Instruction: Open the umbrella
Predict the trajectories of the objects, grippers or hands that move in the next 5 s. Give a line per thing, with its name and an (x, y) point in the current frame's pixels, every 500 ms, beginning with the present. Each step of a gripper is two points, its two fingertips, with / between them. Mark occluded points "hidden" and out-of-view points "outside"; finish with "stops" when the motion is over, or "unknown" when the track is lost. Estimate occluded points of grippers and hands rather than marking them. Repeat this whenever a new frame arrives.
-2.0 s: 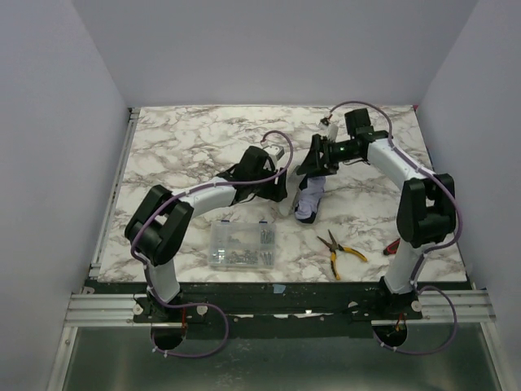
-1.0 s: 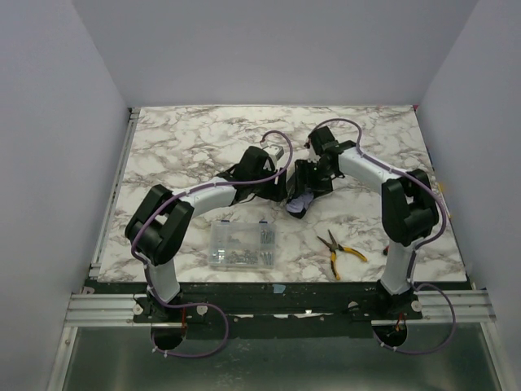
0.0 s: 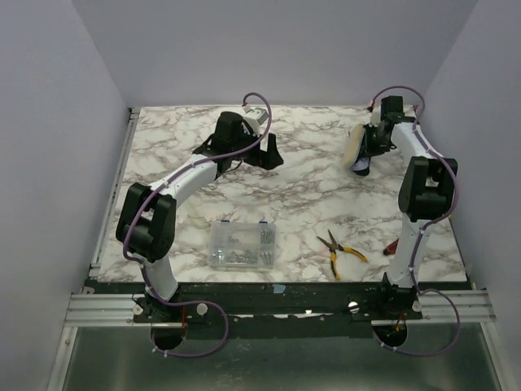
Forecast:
lavender folding umbrella: (363, 152) (385, 130) (375, 155) (353, 164) (347, 166) (342, 163) (334, 154) (318, 134) (292, 170) (324, 171) (315, 146)
beige clamshell case: (358, 149) (380, 127) (370, 152) (350, 160) (343, 164) (334, 166) (328, 163) (334, 167) (335, 167) (360, 161) (363, 159)
robot's left gripper: (265, 154)/(284, 162) (244, 147)/(264, 156) (249, 146)/(269, 155) (321, 147)/(342, 159) (321, 160)/(342, 173) (310, 164)/(331, 173) (292, 167)/(313, 174) (256, 134)/(280, 139) (213, 145)/(237, 152) (215, 148)/(238, 158) (217, 132)/(237, 148)
robot's right gripper: (365, 156)/(366, 156) (386, 133)/(387, 133) (375, 159)/(376, 159) (355, 169)/(356, 169) (346, 171)/(347, 171) (343, 170)/(344, 170) (342, 158)/(343, 158) (320, 140)/(320, 140) (298, 176)/(299, 175) (330, 174)/(331, 174) (323, 152)/(324, 152)

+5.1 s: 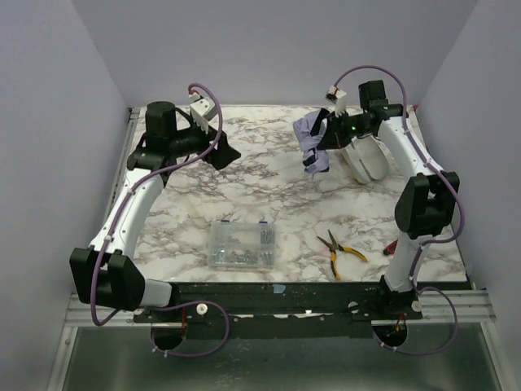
lavender folding umbrella: (313, 141) (290, 145) (272, 147) (270, 144) (271, 141) (270, 140) (272, 144) (272, 152) (271, 157) stops
robot's left gripper: (224, 136)/(242, 154) (250, 154)/(262, 162) (269, 148)/(272, 149) (264, 142)/(265, 142) (266, 141)/(267, 141) (257, 135)/(259, 136) (242, 152)/(247, 169) (258, 166)/(258, 176) (262, 164)/(262, 178) (263, 163)/(262, 175) (266, 172)/(266, 173)
robot's right gripper: (317, 147)/(318, 147) (289, 149)/(289, 149) (277, 157)/(277, 157) (276, 159)/(283, 143) (264, 162)/(268, 150) (264, 164)/(265, 161) (268, 169)/(268, 168) (271, 179)/(271, 177) (271, 183)/(270, 181) stops

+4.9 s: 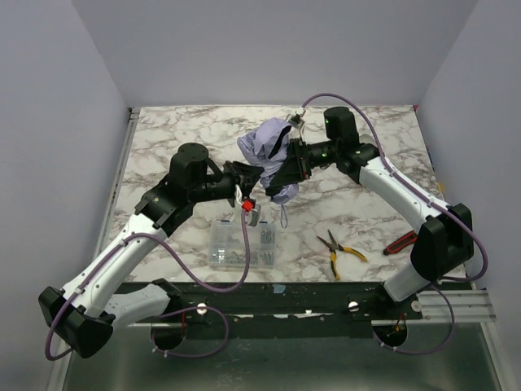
lavender folding umbrella: (271, 158) (272, 156) (274, 148) (273, 126) (252, 126) (235, 126) (244, 131) (256, 133) (267, 121) (282, 102) (286, 96)
robot's left gripper: (265, 171)/(265, 174) (275, 156)/(275, 157) (258, 108)/(274, 137) (254, 130)/(267, 142) (272, 126)/(274, 126) (242, 115)/(242, 113) (254, 123)/(254, 120) (269, 129)/(270, 127) (249, 112)/(258, 115) (249, 148)/(261, 164) (274, 154)/(276, 156)
robot's right gripper: (270, 184)/(270, 182) (271, 183)/(271, 181) (272, 173)/(272, 171) (266, 150)/(266, 148) (258, 162)/(257, 158) (283, 152)/(285, 145) (253, 167)/(256, 155) (247, 157)/(248, 152) (255, 144)/(255, 143) (276, 116)/(278, 116) (275, 113)/(276, 114)

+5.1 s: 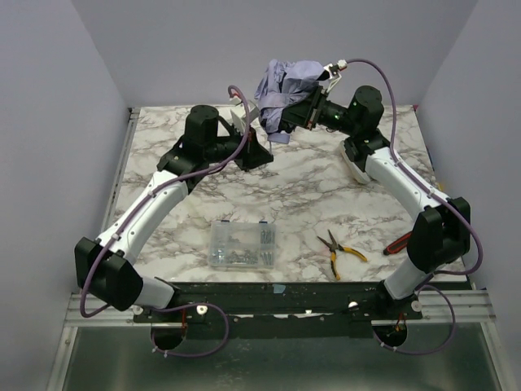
lavender folding umbrella: (287, 96) (293, 92) (296, 98) (302, 90) (310, 77) (317, 75) (321, 68) (319, 71) (319, 81) (318, 79) (318, 97)
robot's left gripper: (274, 158)/(275, 158) (258, 194)/(263, 203) (260, 136)/(280, 158) (275, 147)/(285, 154) (273, 164)/(282, 170) (276, 167)/(283, 171) (274, 182)/(279, 186) (270, 183)/(281, 193) (275, 157)/(289, 170) (266, 194)/(275, 201) (265, 148)/(285, 170)
robot's right gripper: (275, 113)/(277, 113) (287, 91)/(289, 91) (286, 104)/(288, 105) (291, 97)/(294, 98) (300, 78)/(304, 79) (307, 78)/(311, 79) (316, 65)/(319, 65) (315, 58)/(318, 58) (314, 77)/(317, 78) (313, 72)/(316, 72) (311, 93)/(313, 94)

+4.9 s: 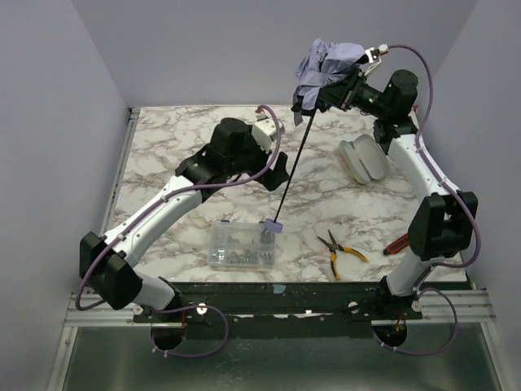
lavender folding umbrella: (319, 95) (312, 112) (298, 145) (295, 150) (279, 146) (260, 140) (242, 138) (221, 150) (201, 138) (232, 134) (247, 145)
robot's left gripper: (269, 158)/(289, 178) (256, 147)/(263, 180) (295, 150)/(295, 176) (299, 165)/(296, 177) (302, 172)/(302, 173) (288, 160)/(288, 162) (241, 79)/(242, 81) (260, 127)/(262, 128) (241, 110)/(242, 112) (247, 104)/(248, 106) (266, 117)/(267, 119)
robot's right gripper: (312, 92)/(314, 92) (306, 106)/(306, 108) (291, 135)/(292, 140) (288, 140)/(288, 145) (282, 145)/(283, 150) (285, 143)/(287, 159) (326, 104)/(327, 115) (323, 112)/(327, 121) (323, 114)/(329, 119) (313, 125)/(321, 123) (281, 143)/(287, 133)

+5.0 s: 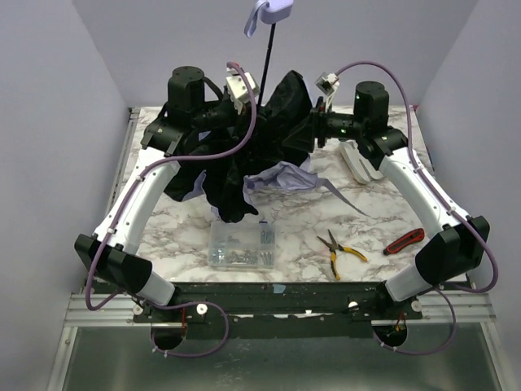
lavender folding umbrella: (247, 145) (253, 148) (258, 152) (260, 163) (258, 166) (259, 159) (261, 160) (265, 166) (266, 167) (259, 162) (242, 160)
robot's left gripper: (266, 116)/(267, 119) (266, 111)/(268, 113) (268, 113)/(269, 115) (271, 138)/(271, 141) (269, 144)/(269, 146) (261, 128)/(262, 131) (268, 128)/(268, 130) (276, 135)/(277, 137) (276, 138)/(278, 145) (268, 127)/(270, 133) (253, 127)/(255, 133)
robot's right gripper: (282, 143)/(288, 133) (280, 183)/(288, 158) (286, 164)/(296, 139) (285, 144)/(294, 121) (308, 162)/(308, 161) (306, 156)/(317, 139) (282, 107)/(295, 79) (268, 92)/(273, 74) (264, 84)/(264, 83) (262, 64)/(262, 63) (257, 66)/(258, 65)

